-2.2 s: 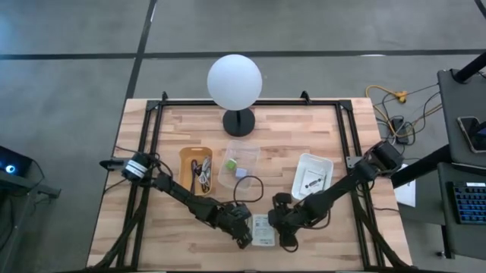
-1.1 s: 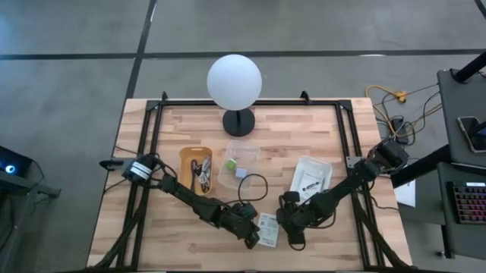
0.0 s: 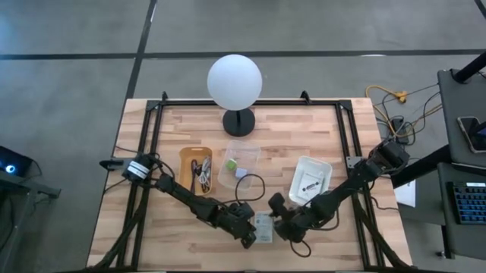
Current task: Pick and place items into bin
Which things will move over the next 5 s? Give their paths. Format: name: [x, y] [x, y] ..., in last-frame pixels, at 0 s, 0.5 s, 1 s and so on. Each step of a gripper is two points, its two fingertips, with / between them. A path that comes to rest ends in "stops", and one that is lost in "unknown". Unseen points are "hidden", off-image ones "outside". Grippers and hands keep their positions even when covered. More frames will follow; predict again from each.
white instruction booklet: [263, 227] [263, 229] [280, 215] [297, 201] [311, 190] [308, 187] stops
robot's left gripper: [254, 230]/[254, 230] [254, 230]/[254, 230] [259, 221]/[259, 221] [256, 187]/[256, 187] [257, 175]/[257, 175] [256, 174]/[256, 174] [253, 168]/[254, 172] [251, 166]/[253, 170] [241, 170]/[243, 173] [236, 168]/[239, 171] [236, 169]/[238, 172]
robot's right gripper: [273, 222]/[270, 215] [269, 226]/[265, 221] [270, 221]/[269, 220] [306, 182]/[307, 182] [312, 185]/[314, 186] [313, 190]/[319, 191] [314, 194]/[322, 191] [308, 176]/[312, 172] [341, 172]/[341, 172] [334, 176]/[334, 176] [322, 172]/[322, 172]

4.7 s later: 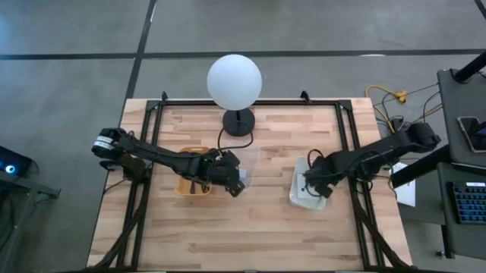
white instruction booklet: [308, 187] [302, 187] [297, 187] stops
white plastic bin: [310, 183] [305, 183] [300, 184] [295, 184] stops
clear plastic bin: [239, 165] [239, 165] [239, 165] [239, 166] [243, 171] stops
lavender block: [241, 173] hidden hidden hidden hidden hidden hidden [250, 184] stops
robot's left gripper: [236, 168]/[238, 171] [236, 173]/[238, 176] [241, 177]/[243, 180] [242, 177]/[244, 180] [252, 187]/[253, 190] [254, 183]/[256, 186] [268, 187]/[268, 187] [246, 154]/[246, 154] [219, 152]/[219, 152] [197, 151]/[197, 151] [193, 155]/[193, 155]
robot's right gripper: [332, 178]/[332, 178] [334, 178]/[334, 178] [319, 196]/[319, 196] [317, 180]/[317, 180] [316, 181]/[316, 181] [314, 177]/[314, 177] [290, 189]/[290, 189] [320, 148]/[320, 148] [353, 142]/[353, 142] [329, 158]/[329, 158] [318, 161]/[318, 161]

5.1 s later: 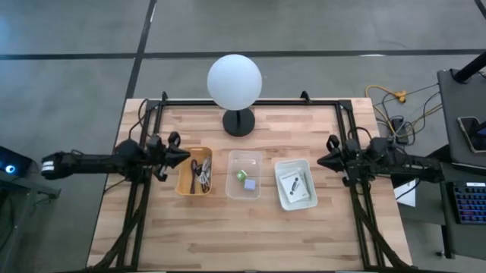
robot's left gripper: [192, 155]/[192, 155] [193, 156]/[193, 157] [177, 155]/[176, 155] [161, 151]/[160, 152] [165, 152]/[164, 152] [171, 153]/[171, 154] [172, 154]/[172, 154] [188, 162]/[188, 163] stops

